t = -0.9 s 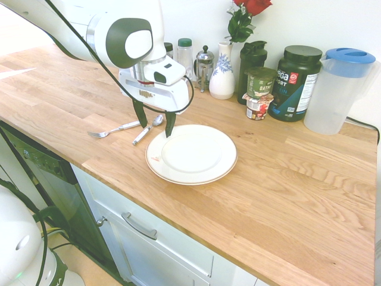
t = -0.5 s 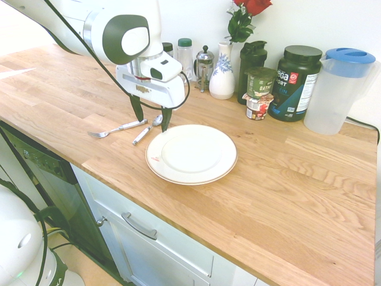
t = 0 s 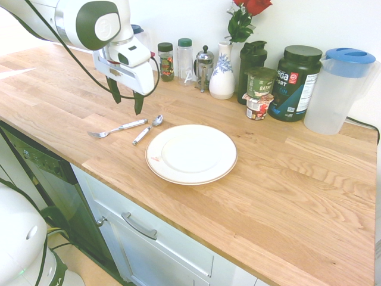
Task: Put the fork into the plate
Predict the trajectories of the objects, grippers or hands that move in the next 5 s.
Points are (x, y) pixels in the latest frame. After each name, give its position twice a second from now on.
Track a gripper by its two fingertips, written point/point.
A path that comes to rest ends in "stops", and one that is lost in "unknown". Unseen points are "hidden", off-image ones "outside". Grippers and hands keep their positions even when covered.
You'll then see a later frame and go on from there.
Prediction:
silver fork with white handle: (118, 129) (118, 129) (118, 129) (118, 129) (118, 129) (118, 129) (119, 129) (123, 126) (133, 114) (144, 126) (156, 139)
gripper: (136, 111)/(119, 101) (129, 121)/(113, 111) (127, 128)/(113, 117) (128, 132)/(114, 120) (129, 131)/(116, 120) (126, 129)/(119, 123) (123, 127)/(121, 126) (126, 125)/(125, 125) (137, 109)/(137, 109) (160, 125)/(160, 124) (168, 142)/(168, 142)

